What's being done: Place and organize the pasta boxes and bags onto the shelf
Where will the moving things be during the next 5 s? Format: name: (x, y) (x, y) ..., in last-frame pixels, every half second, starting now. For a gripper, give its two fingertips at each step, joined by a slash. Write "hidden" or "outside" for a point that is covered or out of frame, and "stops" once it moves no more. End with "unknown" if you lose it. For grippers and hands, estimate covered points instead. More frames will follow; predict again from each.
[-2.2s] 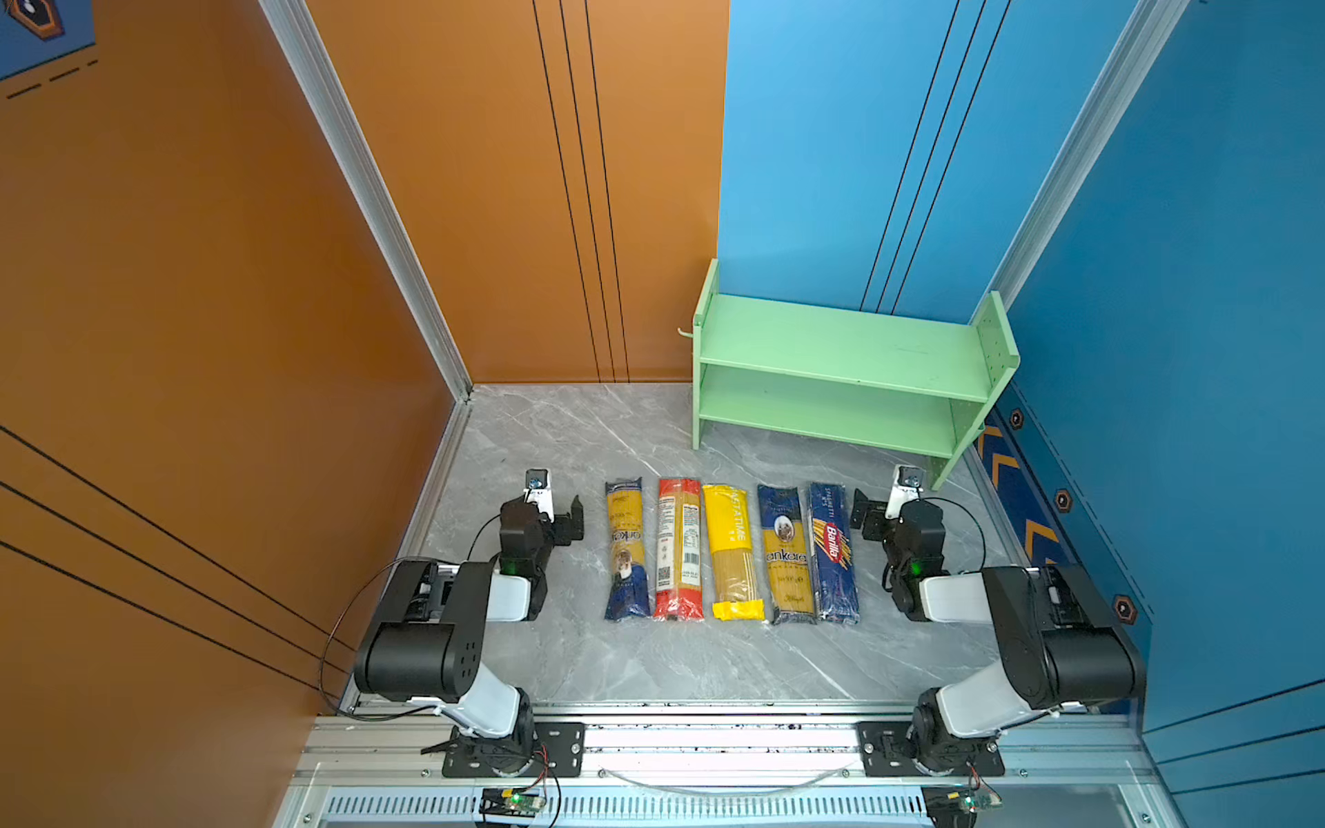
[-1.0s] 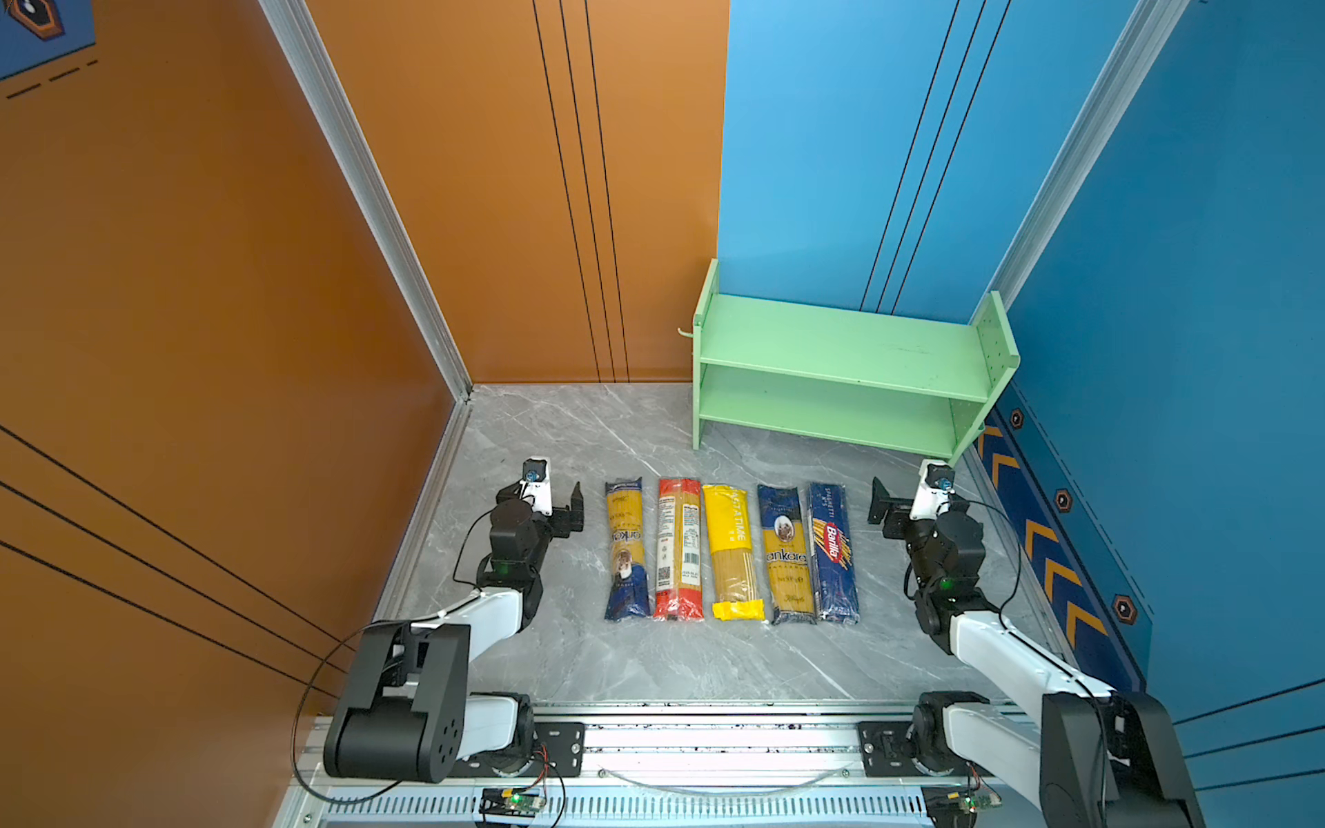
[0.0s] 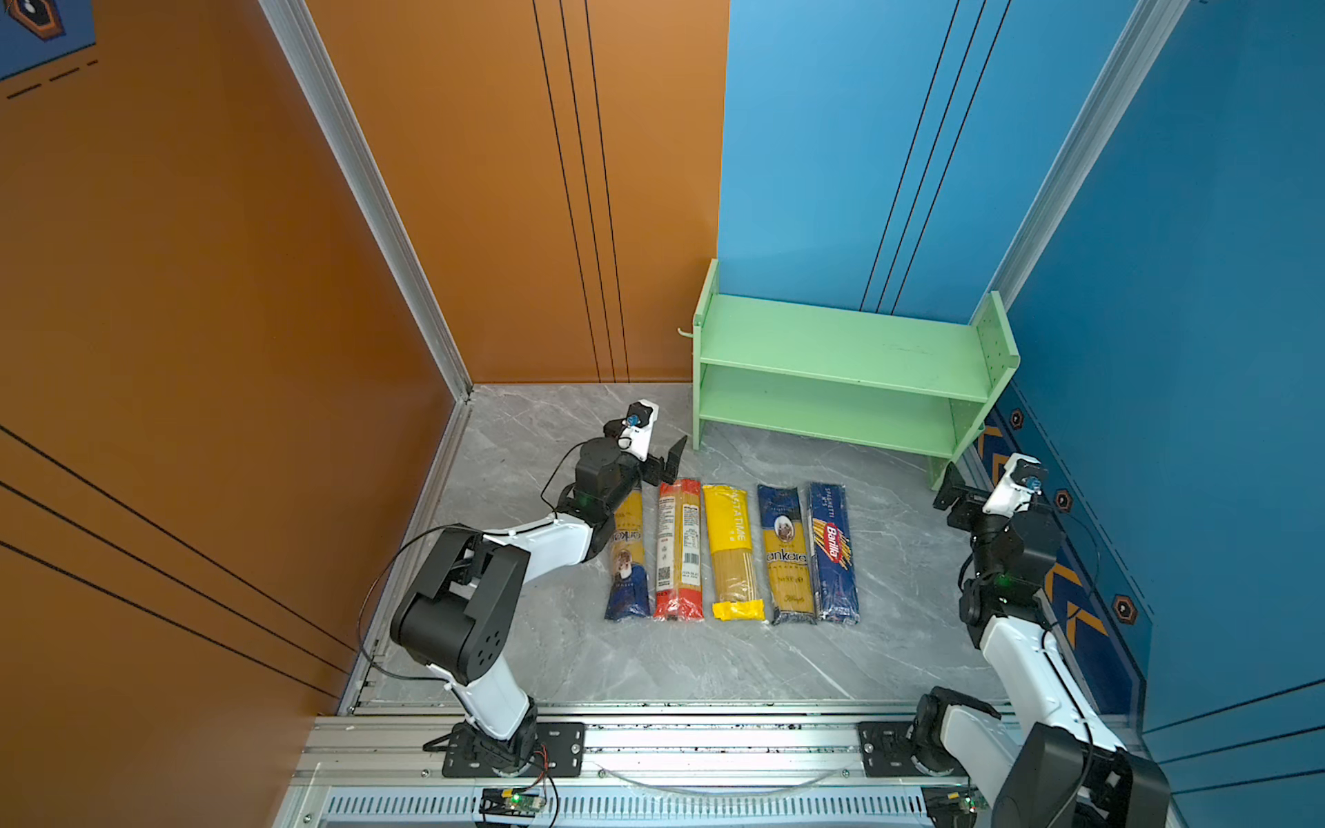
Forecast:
robot's left gripper: (643, 418)/(687, 439) (665, 405)/(708, 428) (676, 390)/(718, 412) (680, 382)/(722, 403) (680, 382)/(722, 403) (683, 379)/(716, 393) (686, 379)/(712, 390) stops
robot's right gripper: (954, 465)/(1015, 482) (963, 439)/(1022, 453) (955, 437)/(1011, 448) (956, 423)/(1010, 432) (954, 419)/(999, 426) (956, 413)/(995, 418) (957, 407)/(990, 411) (958, 407)/(985, 410) (960, 407)/(980, 409) stops

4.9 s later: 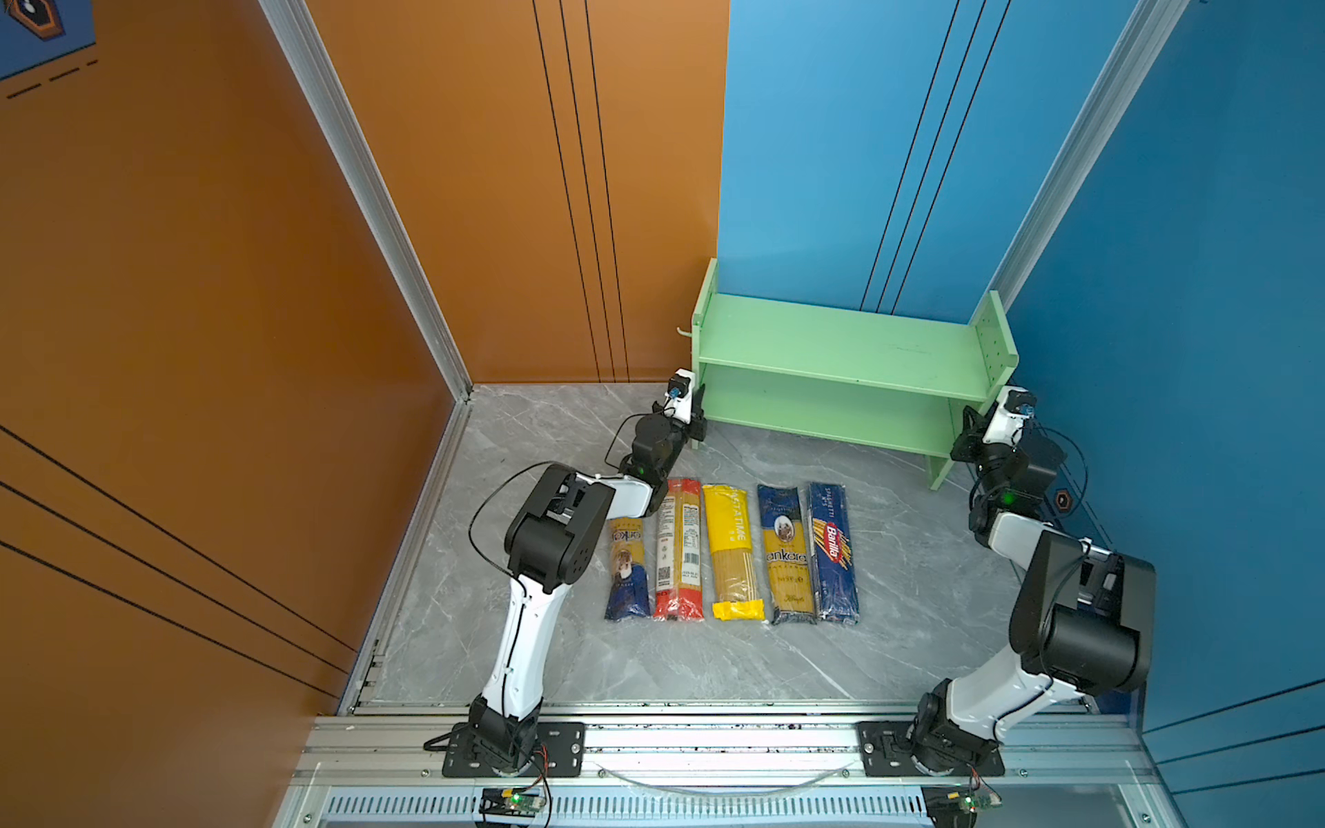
green two-tier shelf: (845, 377) (843, 377) (825, 377) (800, 379) (775, 382) stops
robot's left gripper: (695, 382)/(703, 385) (694, 383)/(702, 385) (680, 389)/(688, 391) (656, 398)/(664, 400) (632, 408)/(640, 409) (628, 410)/(636, 411) (626, 411)/(634, 412) (625, 411)/(635, 412) (619, 413)/(644, 418) (607, 417)/(648, 424) (601, 431)/(651, 440)
robot's right gripper: (969, 408)/(977, 409) (968, 407)/(976, 408) (954, 404)/(961, 405) (929, 401)/(936, 401) (904, 406)/(911, 406) (903, 409)/(910, 409) (899, 404)/(905, 404) (897, 403)/(905, 403) (881, 407)/(905, 405) (876, 416)/(909, 412) (879, 438)/(916, 432)

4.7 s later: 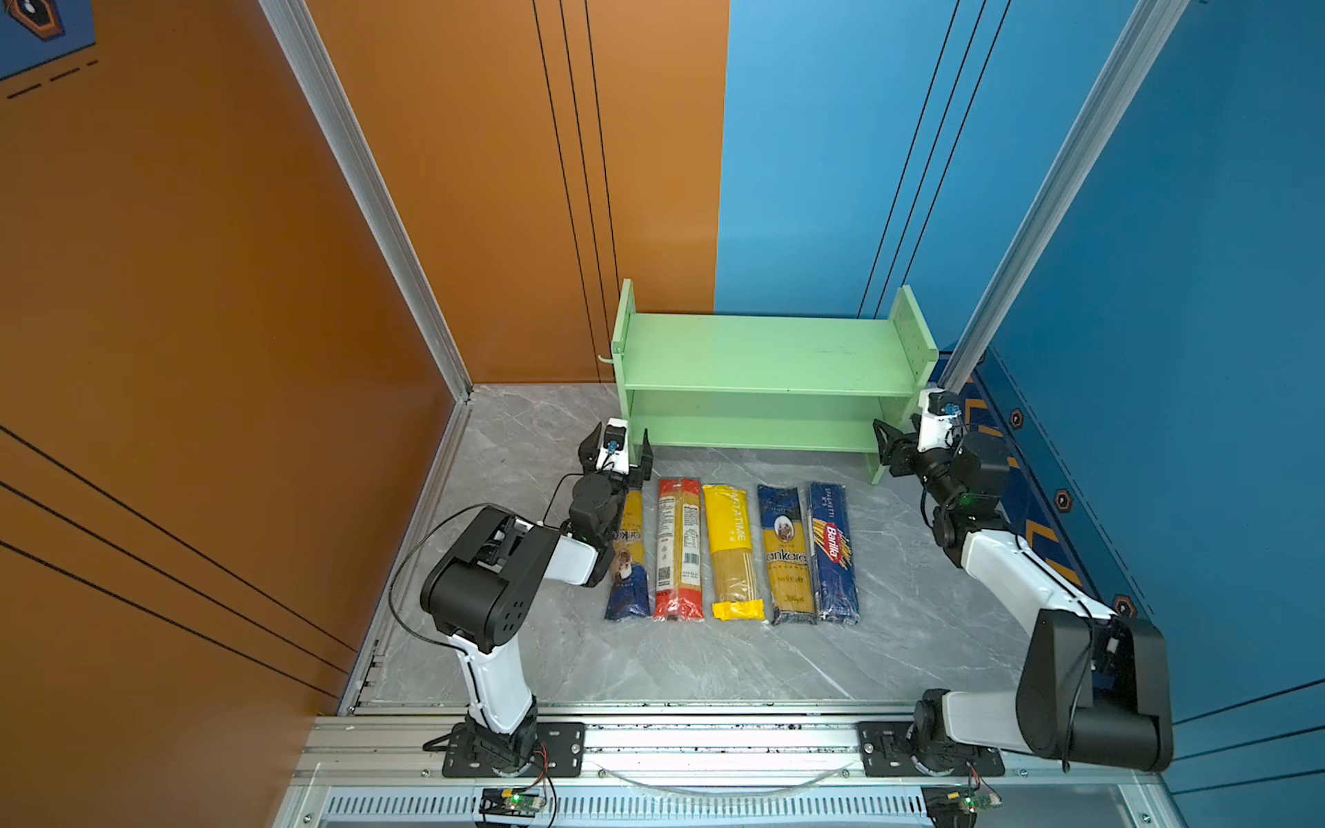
robot's left gripper: (604, 425)/(647, 432) (604, 437)/(656, 447) (604, 457)/(659, 465) (589, 486)/(644, 494) (584, 521)/(636, 525) (594, 549)/(644, 549) (598, 562)/(647, 560) (598, 567)/(647, 564) (596, 573)/(646, 569) (600, 576)/(650, 573) (598, 583)/(648, 581)
robot's right gripper: (878, 422)/(912, 417) (875, 451)/(912, 445) (837, 486)/(876, 478) (796, 517)/(831, 508) (768, 531)/(803, 520) (765, 532)/(801, 522) (764, 535)/(800, 526) stops

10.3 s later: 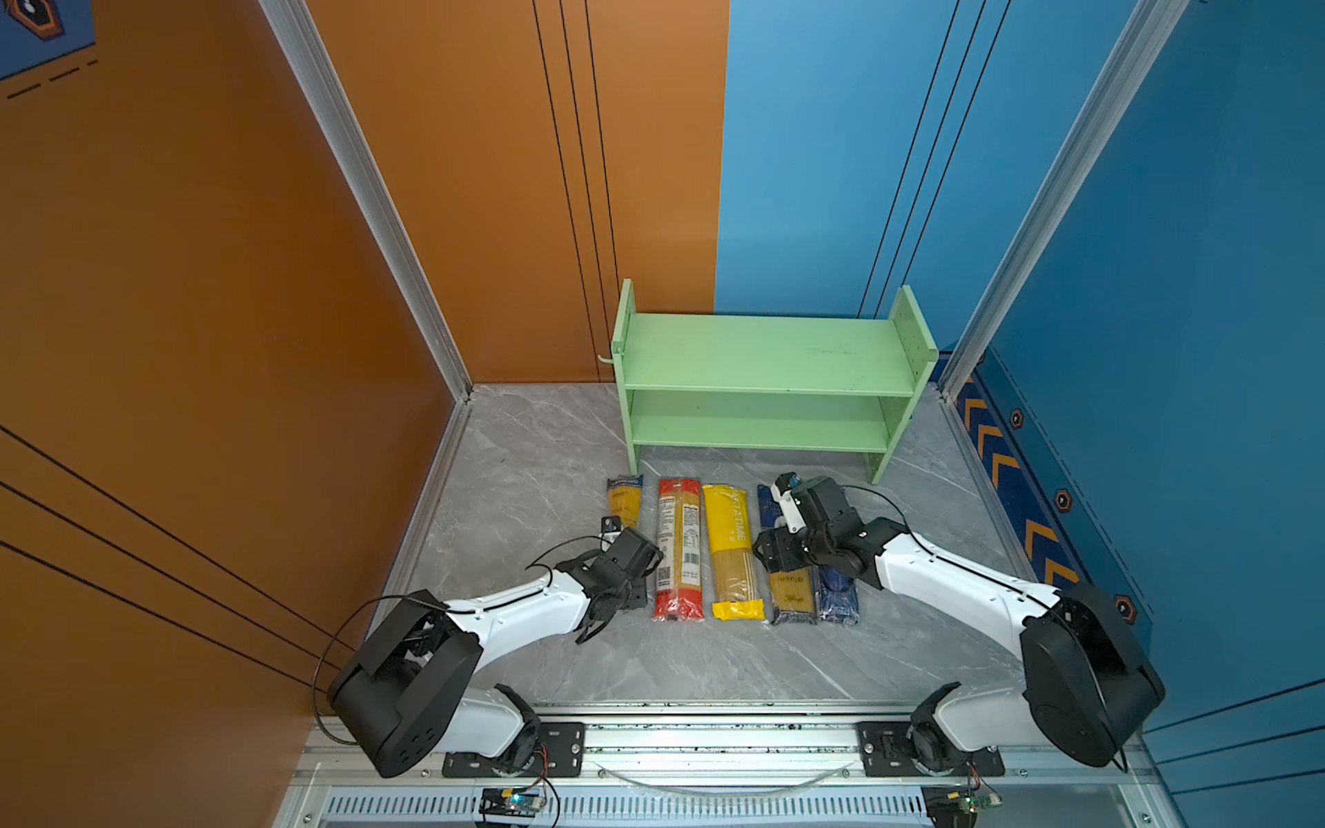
narrow yellow spaghetti bag with navy ends: (625, 544) (622, 546) (616, 553) (611, 557) (611, 554) (616, 548) (625, 538) (636, 528) (646, 510) (657, 483) (672, 452)
robot's left gripper: (613, 585)/(633, 584) (610, 590)/(628, 588) (605, 595)/(622, 594) (598, 600)/(615, 599) (597, 594)/(614, 592) (605, 589)/(622, 587) (617, 582)/(634, 580) (621, 575)/(638, 573) (631, 565)/(648, 564) (642, 549)/(658, 548) (652, 516)/(669, 517)

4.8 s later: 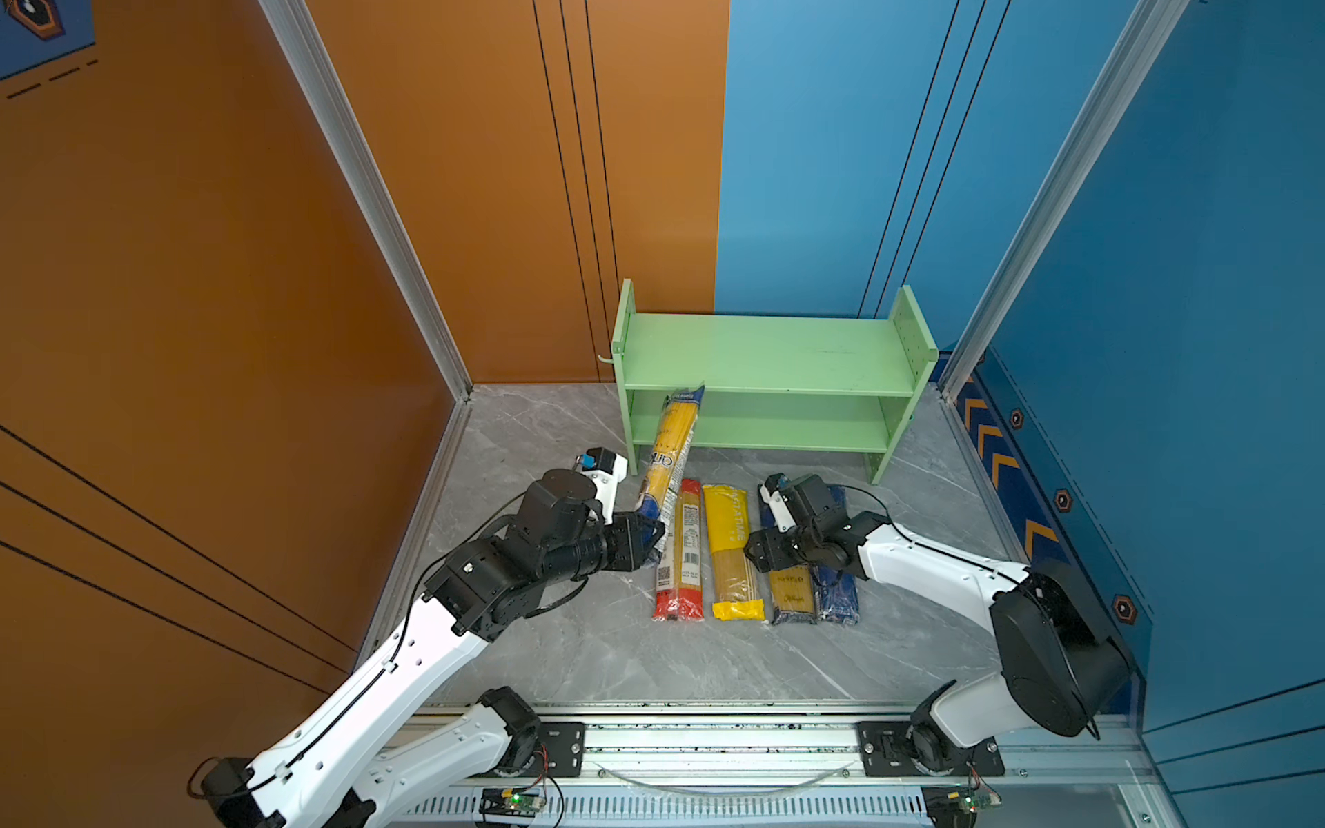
narrow yellow spaghetti bag with navy ends: (665, 466) (684, 431) (688, 368) (690, 321) (691, 301) (687, 286) (677, 291) (676, 303) (672, 313) stops
robot's left gripper: (648, 528)/(663, 528) (665, 495)/(681, 496) (679, 427)/(697, 430) (665, 372)/(685, 376) (673, 351)/(693, 355) (664, 345)/(683, 349) (659, 351)/(677, 353) (661, 360)/(679, 361) (658, 367)/(675, 369) stops

